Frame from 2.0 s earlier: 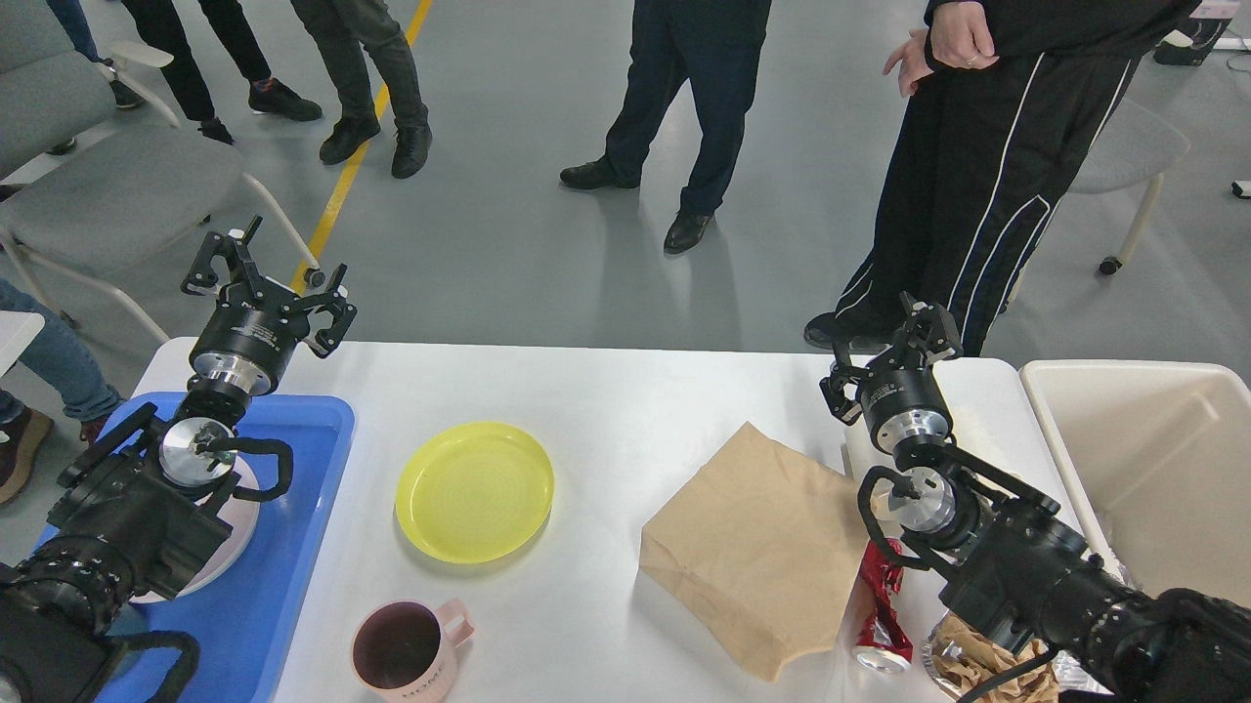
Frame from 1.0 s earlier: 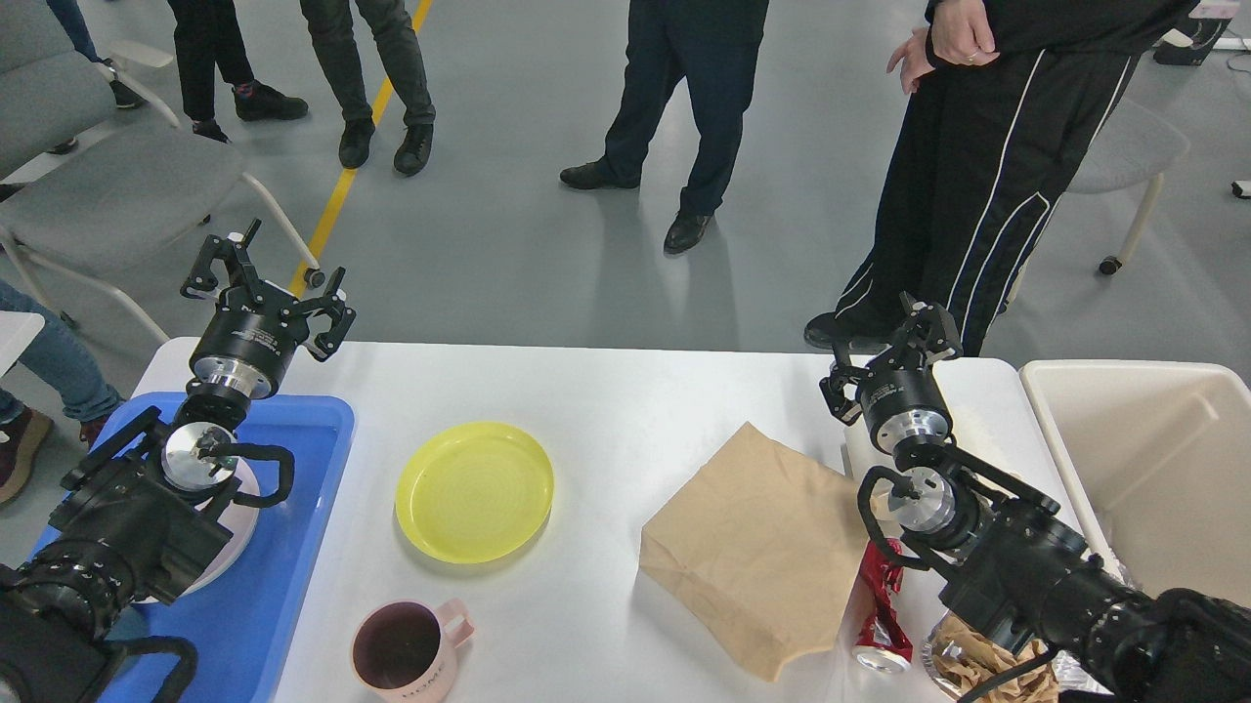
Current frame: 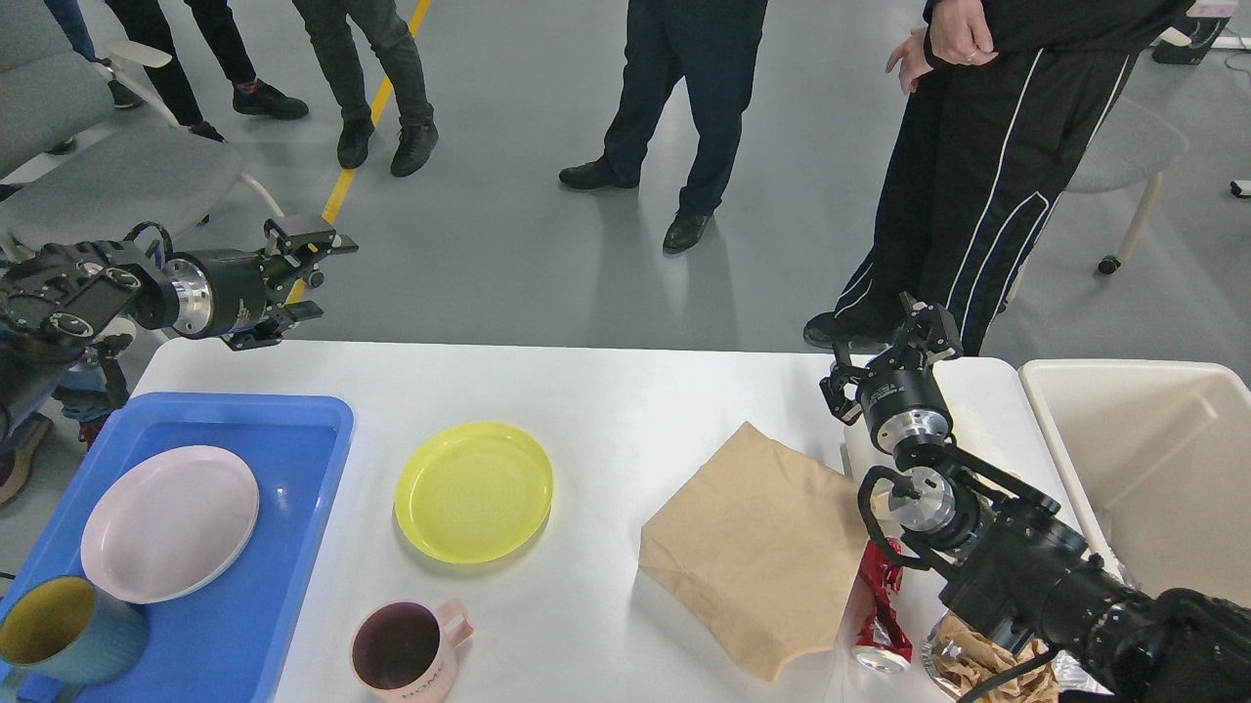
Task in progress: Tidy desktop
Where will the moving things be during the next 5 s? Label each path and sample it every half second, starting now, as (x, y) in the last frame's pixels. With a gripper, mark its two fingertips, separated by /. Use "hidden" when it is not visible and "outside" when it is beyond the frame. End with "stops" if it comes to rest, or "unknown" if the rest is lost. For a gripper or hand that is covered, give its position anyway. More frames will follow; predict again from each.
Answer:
pink mug: (409, 652) (409, 652) (409, 652) (409, 652) (409, 652) (409, 652) (411, 651) (425, 645) (447, 484) (283, 468) (178, 589)
robot's left gripper: (348, 236)/(320, 297) (367, 314)/(297, 344) (369, 385)/(288, 389) (377, 433)/(286, 429) (388, 582)/(300, 565) (400, 628)/(318, 609) (376, 640)/(360, 635) (380, 640)/(380, 640) (407, 486)/(407, 486) (241, 463)/(241, 463) (111, 605)/(111, 605)

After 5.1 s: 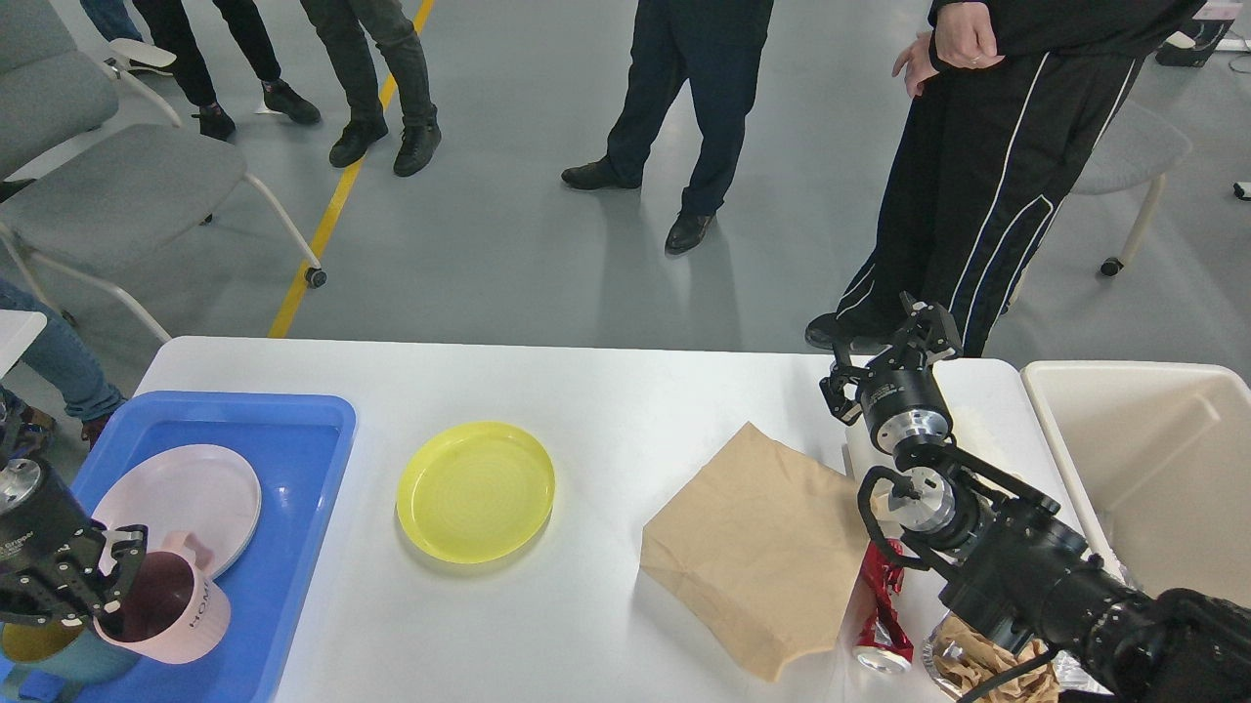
pink mug: (166, 605) (175, 623) (189, 643) stops
yellow plate: (475, 492) (475, 492) (475, 492) (475, 492) (475, 492) (475, 492) (475, 492) (475, 492) (475, 492) (476, 502) (484, 561)
robot's left gripper: (108, 619)/(108, 619) (125, 652)/(125, 652) (166, 652)/(117, 669) (177, 533)/(72, 550) (297, 359)/(200, 339) (373, 395)/(286, 376) (422, 464)/(349, 453) (404, 490)/(333, 481) (432, 499)/(365, 496) (430, 521)/(383, 520) (402, 570)/(402, 570)

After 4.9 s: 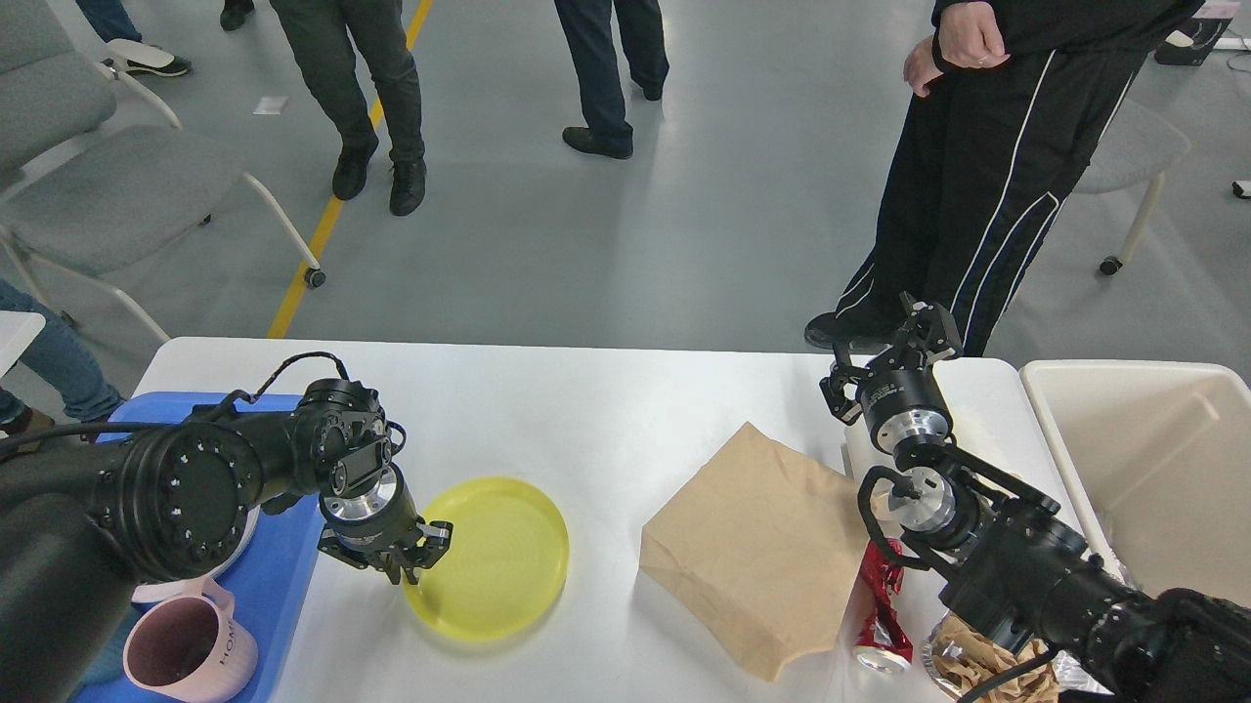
yellow plate: (485, 558) (483, 578) (487, 524) (481, 406) (460, 303) (341, 284) (161, 427) (149, 487) (171, 499) (178, 519) (178, 519)
robot's left gripper: (403, 567)/(403, 567) (402, 565)/(402, 565) (408, 506)/(408, 506) (396, 373)/(396, 373) (379, 252)/(379, 252) (224, 279)/(224, 279) (59, 429)/(59, 429) (33, 500)/(33, 500) (70, 523)/(56, 529) (84, 517)/(34, 540) (121, 379)/(40, 425)

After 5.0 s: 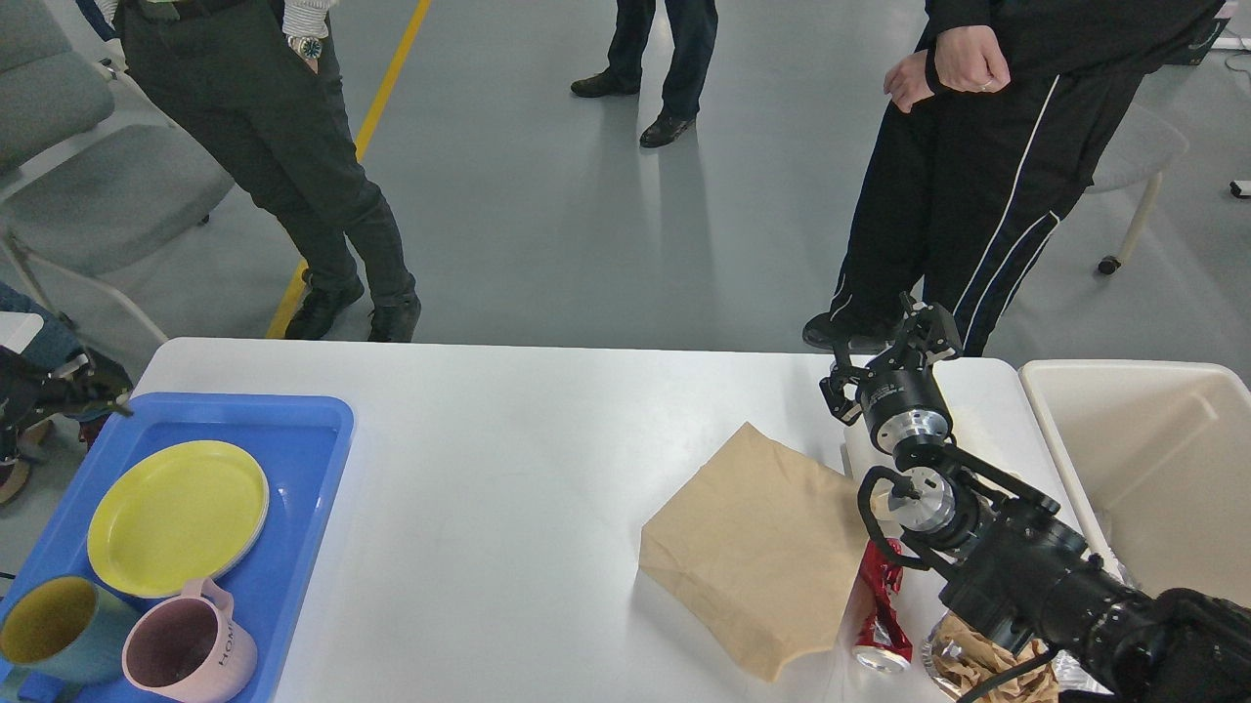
robot's left gripper: (119, 394)/(35, 439) (225, 244)/(201, 315) (206, 154)/(255, 232) (264, 141)/(319, 209) (315, 137)/(368, 205) (328, 145)/(381, 212) (326, 135)/(386, 197) (385, 193)/(440, 251) (406, 227)/(458, 284) (417, 238)/(470, 293) (418, 238)/(470, 294)

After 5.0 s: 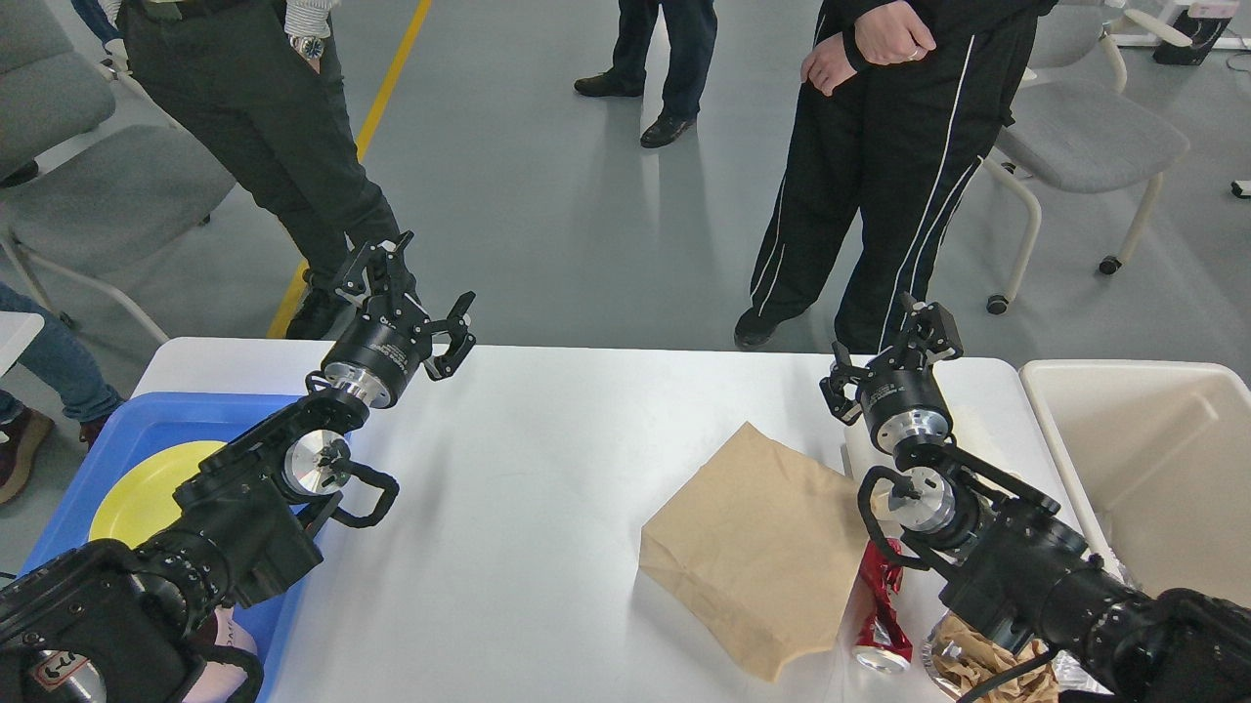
robot's right gripper: (900, 288)/(838, 334) (900, 288)/(838, 334) (900, 288)/(838, 334) (900, 288)/(838, 334) (900, 288)/(838, 334) (900, 289)/(838, 334) (900, 288)/(838, 334) (900, 288)/(838, 334) (900, 288)/(838, 334) (899, 289)/(838, 334) (913, 215)/(848, 265)

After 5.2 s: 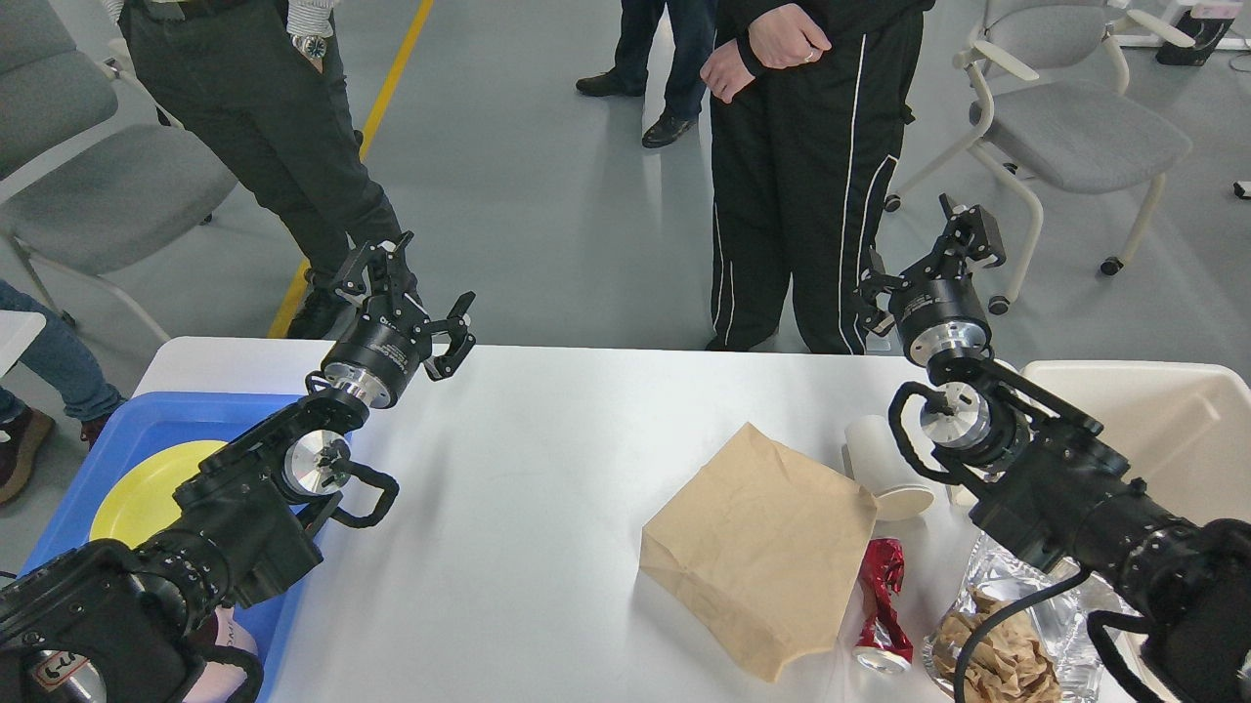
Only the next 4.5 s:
robot's right gripper: (952, 185)/(882, 235) (976, 178)/(904, 228) (992, 180)/(921, 231) (1031, 147)/(956, 201) (887, 124)/(881, 196) (779, 298)/(850, 313) (692, 330)/(781, 332) (664, 440)/(728, 449) (683, 480)/(735, 491) (660, 472)/(728, 490)

